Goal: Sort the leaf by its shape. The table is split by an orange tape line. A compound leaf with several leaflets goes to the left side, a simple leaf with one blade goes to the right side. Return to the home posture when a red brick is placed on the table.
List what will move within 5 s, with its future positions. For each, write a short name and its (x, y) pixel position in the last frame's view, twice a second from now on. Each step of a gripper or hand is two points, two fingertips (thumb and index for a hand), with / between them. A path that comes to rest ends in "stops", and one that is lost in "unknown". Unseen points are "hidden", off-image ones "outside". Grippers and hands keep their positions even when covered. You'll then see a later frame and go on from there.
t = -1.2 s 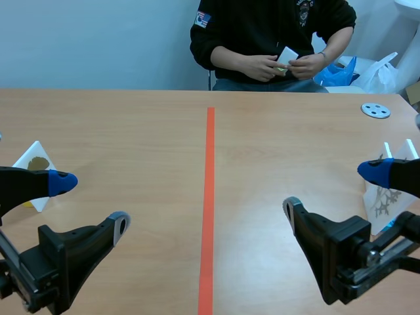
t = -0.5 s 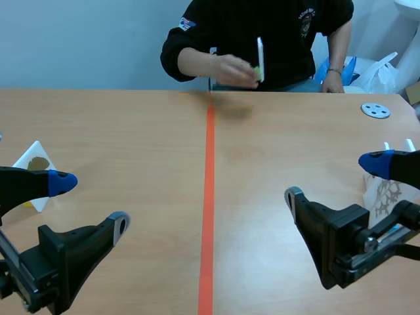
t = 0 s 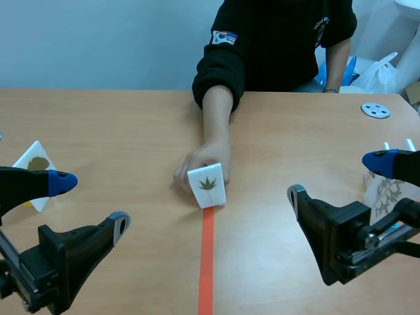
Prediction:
white card with lobed leaf: (207, 186) (208, 188) (209, 190) (209, 190) (209, 190) (210, 191) (212, 192) (213, 193) (172, 196) (101, 201) (55, 207)
hand on the left: (206, 167)/(201, 186) (218, 124)/(212, 137) (227, 90)/(221, 98) stops
robot's left gripper: (78, 186)/(123, 214) (77, 186)/(123, 215) (95, 185)/(138, 215) (132, 191)/(167, 222) (168, 187)/(200, 214) (192, 184)/(225, 209) (208, 186)/(224, 198) (215, 191)/(216, 192) (203, 184)/(205, 185) (113, 204)/(115, 205) (31, 202)/(33, 202)

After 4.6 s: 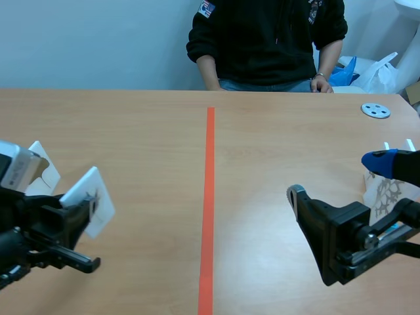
white card with lobed leaf: (87, 202) (46, 208) (14, 214) (13, 220) stops
red and green brick stack: hidden hidden hidden hidden hidden hidden hidden hidden (273, 98) (239, 143) (204, 187)
hand on the left: (225, 91)/(220, 98) (225, 91)/(220, 98) (225, 91)/(220, 98) (226, 91)/(221, 99) (232, 91)/(226, 99) (239, 92)/(231, 99) (252, 89)/(244, 98) (277, 83)/(269, 93) (278, 95)/(266, 107) (242, 135)/(221, 149) (205, 175)/(176, 191)
hand on the right: (313, 90)/(322, 93) (313, 90)/(322, 93) (313, 90)/(322, 93) (313, 90)/(322, 93) outside outside outside outside (293, 73)/(303, 92) (305, 83)/(313, 95) (317, 93)/(322, 98)
robot's left gripper: (90, 201)/(92, 201) (21, 209)/(24, 209) (18, 211)/(20, 211) (11, 220)/(24, 219) outside/(20, 182) outside/(51, 127) (86, 177)/(143, 197) (87, 186)/(146, 207) stops
robot's right gripper: (296, 190)/(365, 162) (296, 187)/(365, 159) (296, 180)/(365, 153) (296, 180)/(365, 153) (296, 180)/(365, 153) (296, 181)/(365, 153) (296, 184)/(365, 156) (296, 183)/(366, 156) stops

